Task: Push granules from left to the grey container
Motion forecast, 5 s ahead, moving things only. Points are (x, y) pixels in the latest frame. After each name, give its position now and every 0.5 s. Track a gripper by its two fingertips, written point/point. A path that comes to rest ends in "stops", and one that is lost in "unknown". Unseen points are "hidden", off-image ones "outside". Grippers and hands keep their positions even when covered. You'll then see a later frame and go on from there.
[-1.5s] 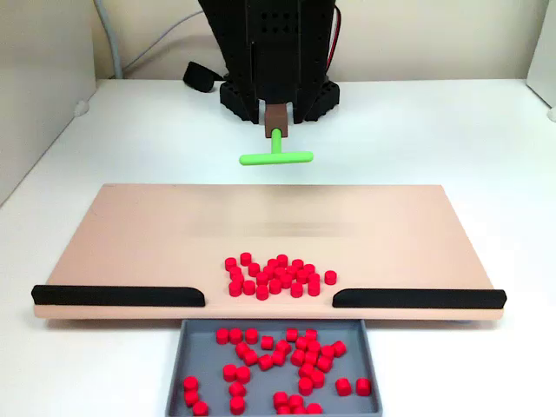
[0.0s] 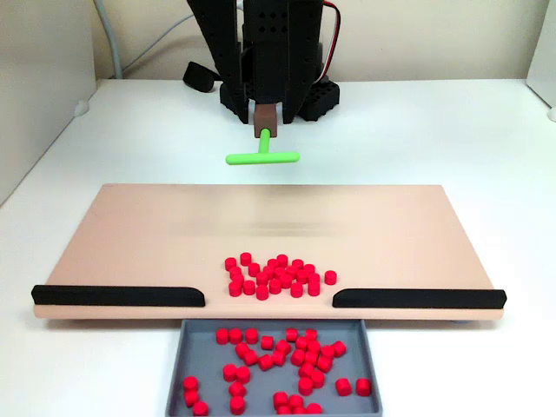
green T-shaped pusher with brown handle: (264, 139) (271, 137) (278, 135) (255, 126) (291, 143) (338, 165) (343, 184) (375, 192) (393, 207) (397, 230) (399, 249)
black robot gripper: (247, 122)/(286, 122) (255, 120)/(294, 120) (263, 118)/(302, 118) (262, 102)/(295, 113) (308, 117)/(335, 133) (360, 140)/(385, 160) (374, 161)/(392, 185) (408, 169)/(425, 195) (427, 184)/(445, 212) (432, 206)/(449, 236) (435, 224)/(452, 256)

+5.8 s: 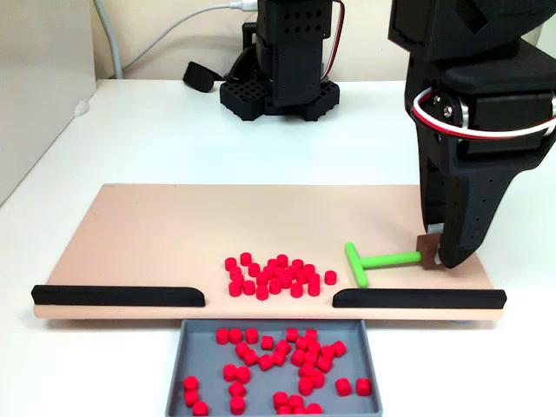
green T-shaped pusher with brown handle: (396, 258) (392, 261) (387, 263) (383, 264) (378, 265) (375, 266) (372, 267) (365, 269) (362, 271) (358, 273) (356, 275)
black robot gripper: (432, 234)/(448, 266) (427, 237)/(444, 270) (423, 239)/(439, 273) (418, 240)/(434, 274) (414, 242)/(429, 275) (410, 242)/(427, 276) (408, 243)/(424, 277) (400, 245)/(417, 278) (397, 246)/(414, 280) (392, 248)/(411, 281) (389, 248)/(409, 281)

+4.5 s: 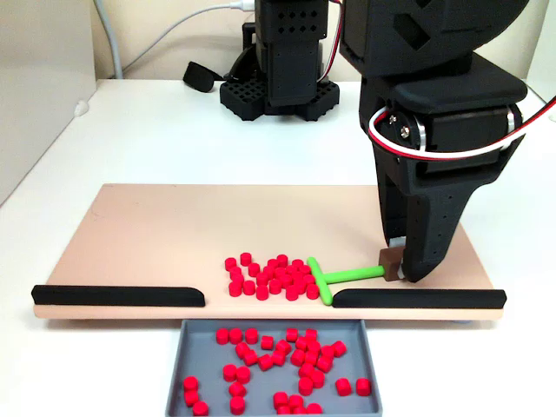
green T-shaped pusher with brown handle: (358, 273) (356, 275) (354, 276) (348, 278) (341, 281) (337, 283) (337, 284) (334, 286) (329, 289) (324, 288) (354, 262)
pile of red granules: (273, 277) (271, 277) (270, 277) (268, 278) (263, 277) (261, 277) (260, 278) stops
black robot gripper: (392, 248)/(411, 281) (389, 248)/(409, 281) (387, 248)/(407, 281) (380, 249)/(402, 282) (373, 251)/(395, 284) (368, 252)/(391, 285) (365, 253)/(391, 285) (361, 253)/(388, 285) (355, 255)/(383, 286) (351, 255)/(379, 287) (381, 230)/(410, 259)

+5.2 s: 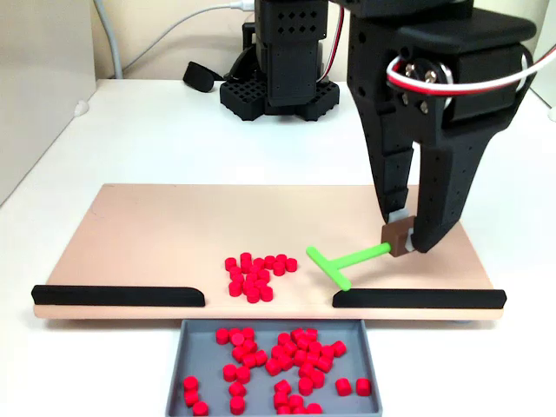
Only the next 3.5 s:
green T-shaped pusher with brown handle: (364, 254) (348, 177) (388, 107) (298, 120) (267, 117) (264, 109) (261, 113) (253, 125)
black robot gripper: (391, 222)/(420, 250) (370, 150)/(396, 172) (377, 86)/(413, 91) (283, 102)/(320, 103) (251, 100)/(289, 102) (248, 93)/(286, 95) (244, 98)/(283, 99) (238, 110)/(277, 111)

